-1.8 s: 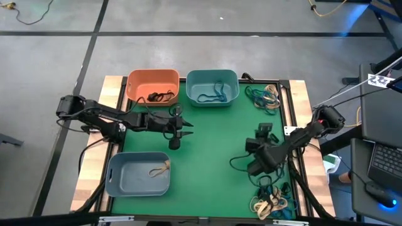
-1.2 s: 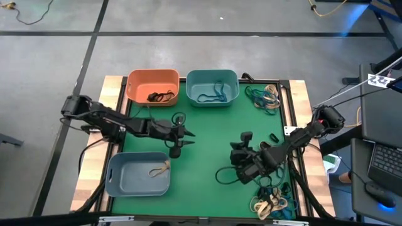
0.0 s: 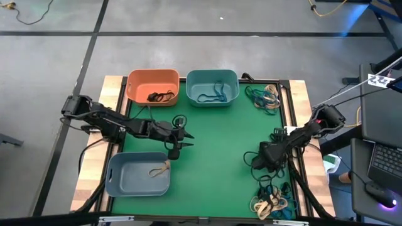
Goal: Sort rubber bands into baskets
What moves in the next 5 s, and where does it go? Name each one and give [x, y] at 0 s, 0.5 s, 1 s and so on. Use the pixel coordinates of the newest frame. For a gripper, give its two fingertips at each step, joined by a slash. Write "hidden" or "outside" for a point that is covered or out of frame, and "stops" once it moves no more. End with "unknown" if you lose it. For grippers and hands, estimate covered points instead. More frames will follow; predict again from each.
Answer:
blue rubber band: hidden hidden hidden hidden hidden hidden hidden [216, 152] [212, 151] [208, 150] [207, 148]
robot's left gripper: [194, 139]/[193, 145] [194, 138]/[193, 144] [195, 138]/[194, 144] [195, 138]/[194, 144] [195, 138]/[194, 144] [195, 138]/[194, 144] [195, 138]/[194, 144] [196, 138]/[195, 144] [199, 140]/[199, 146] [204, 143]/[204, 149] [205, 144]/[204, 150]
robot's right gripper: [283, 151]/[284, 139] [280, 149]/[280, 138] [278, 152]/[276, 141] [280, 152]/[278, 141] [280, 148]/[278, 142] [276, 146]/[276, 145] [257, 145]/[257, 145] [223, 146]/[223, 146] [209, 144]/[210, 144] [205, 142]/[206, 142] [203, 138]/[203, 138]

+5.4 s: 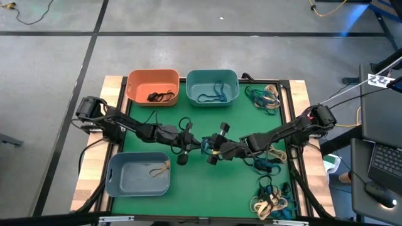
blue rubber band: [206, 147] [205, 147] [202, 105] [206, 95] [207, 94] [209, 97] stops
robot's left gripper: [204, 147]/[204, 148] [206, 140]/[206, 140] [206, 100]/[206, 100] [209, 75]/[209, 75] [209, 89]/[209, 90] [207, 91]/[207, 91] [208, 87]/[209, 89] [204, 89]/[206, 94] [205, 89]/[207, 95] [205, 105]/[206, 111] [205, 119]/[206, 126]
robot's right gripper: [203, 138]/[203, 138] [206, 139]/[207, 134] [230, 133]/[231, 126] [240, 131]/[242, 125] [233, 134]/[236, 128] [232, 133]/[235, 127] [232, 133]/[235, 127] [232, 134]/[234, 128] [232, 134]/[234, 128] [239, 138]/[241, 131] [258, 158]/[259, 151]

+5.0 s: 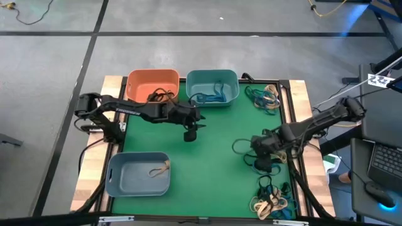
robot's right gripper: [258, 158]/[259, 151] [263, 162]/[263, 156] [265, 165]/[265, 164] [265, 167]/[266, 162] [264, 163]/[264, 163] [263, 167]/[265, 162] [265, 162]/[265, 162] [260, 162]/[260, 161] [269, 170]/[271, 166] [272, 174]/[274, 169] [258, 179]/[260, 174]

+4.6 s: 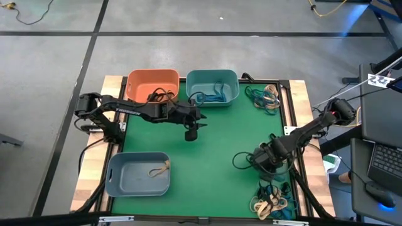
blue rubber band: hidden hidden hidden hidden hidden [252, 153] [242, 129] [234, 88] [225, 84] [221, 89] [219, 92]
robot's left gripper: [207, 119]/[207, 125] [207, 119]/[207, 126] [207, 119]/[207, 125] [207, 119]/[207, 125] [207, 119]/[207, 125] [206, 124]/[206, 130] [198, 123]/[197, 129] stops
robot's right gripper: [269, 173]/[271, 168] [259, 179]/[261, 174] [261, 175]/[263, 171] [261, 173]/[262, 170] [263, 170]/[263, 169] [252, 154]/[252, 154] [241, 130]/[241, 129] [230, 89]/[231, 88] [224, 81]/[224, 80] [220, 87]/[222, 83] [232, 112]/[236, 104]

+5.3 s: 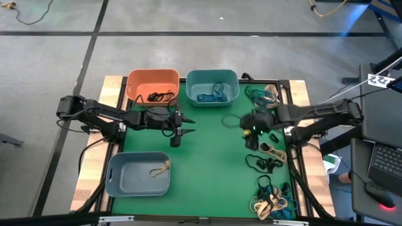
beige rubber band: [273, 152] [273, 152] [273, 152] [273, 152] [271, 152] [248, 149] [228, 145] [220, 141] [214, 139] [209, 140] [196, 141]
robot's left gripper: [196, 124]/[195, 130] [196, 124]/[195, 130] [196, 124]/[195, 130] [196, 123]/[196, 130] [196, 123]/[196, 130] [196, 124]/[196, 130] [205, 133]/[204, 140] [216, 144]/[215, 151] [215, 144]/[215, 149] [212, 147]/[212, 147] [198, 145]/[198, 145]
robot's right gripper: [243, 139]/[245, 130] [265, 156]/[267, 148] [275, 151]/[276, 147] [274, 150]/[274, 150] [272, 151]/[272, 151] [251, 144]/[251, 144] [229, 139]/[229, 139] [219, 136]/[219, 136] [216, 139]/[216, 139] [217, 145]/[217, 143] [232, 153]/[233, 144]

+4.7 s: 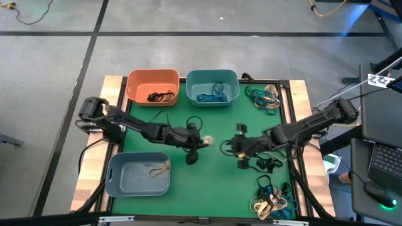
beige rubber band: [207, 141] [189, 141] [164, 151] [153, 163] [153, 167] [153, 172] [154, 178] stops
robot's left gripper: [207, 146]/[207, 146] [190, 143]/[190, 143] [159, 152]/[159, 152] [146, 158]/[146, 158] [150, 170]/[150, 170] [150, 165]/[151, 169] [161, 159]/[163, 166] [180, 155]/[180, 161] [191, 149]/[191, 156] [195, 149]/[195, 155] [190, 149]/[190, 155]
robot's right gripper: [227, 151]/[227, 145] [231, 153]/[232, 145] [231, 150]/[233, 141] [230, 146]/[232, 138] [230, 147]/[232, 139] [230, 150]/[232, 142] [236, 164]/[236, 156] [249, 169]/[249, 162] [248, 165]/[249, 161] [247, 162]/[247, 161] [237, 155]/[237, 155]

